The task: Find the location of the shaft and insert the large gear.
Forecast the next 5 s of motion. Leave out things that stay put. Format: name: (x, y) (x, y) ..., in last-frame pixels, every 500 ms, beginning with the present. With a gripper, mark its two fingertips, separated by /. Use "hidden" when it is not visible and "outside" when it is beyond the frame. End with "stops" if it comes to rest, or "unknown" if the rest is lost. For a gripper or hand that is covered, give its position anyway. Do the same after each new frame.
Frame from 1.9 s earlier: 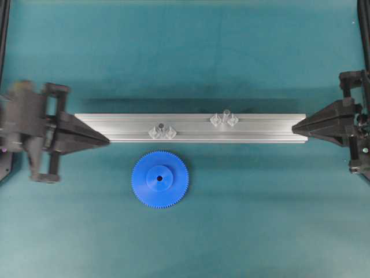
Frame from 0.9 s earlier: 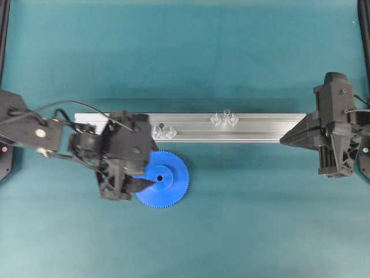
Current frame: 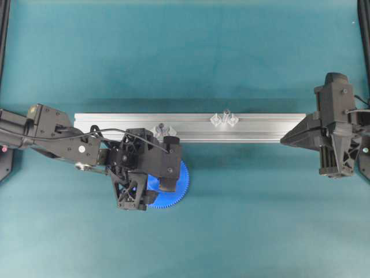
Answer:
large blue gear: (160, 179) (160, 179) (160, 179) (170, 169) (195, 144) (220, 119) (226, 116) (228, 118) (230, 119) (233, 115) (232, 113)
left gripper: (161, 162)/(158, 195) (162, 164)/(160, 194) (163, 165)/(161, 193) (173, 156)/(171, 182) (199, 131)/(196, 157) (224, 106)/(221, 133) (229, 103)/(227, 130) (231, 105)/(229, 131) (233, 106)/(231, 132) (236, 100)/(235, 126) (236, 98)/(235, 124)
right gripper: (280, 140)/(280, 142) (280, 140)/(280, 143) (281, 140)/(281, 143) (287, 138)/(287, 141) (297, 134)/(297, 138) (307, 130)/(307, 134) (309, 130)/(309, 133) stops

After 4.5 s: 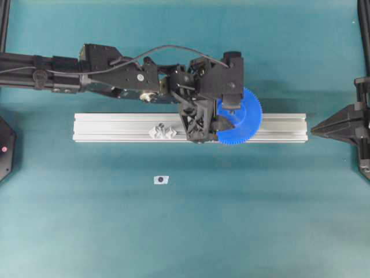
large blue gear: (233, 115) (232, 113) (229, 111) (229, 112) (229, 112) (229, 112) (230, 112) (229, 112) (228, 113) (225, 117) (225, 117)
left gripper: (236, 100)/(235, 126) (236, 98)/(235, 124) (231, 97)/(230, 123) (231, 97)/(230, 124) (232, 98)/(230, 124) (233, 98)/(231, 123) (233, 97)/(232, 124) (234, 96)/(233, 124) (236, 95)/(235, 121) (240, 90)/(239, 119) (235, 84)/(234, 117)

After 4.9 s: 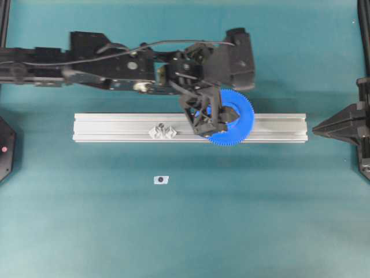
left gripper: (240, 83)/(239, 116) (212, 87)/(214, 121) (185, 94)/(189, 129) (168, 100)/(172, 135) (161, 107)/(163, 141) (158, 112)/(160, 146) stops

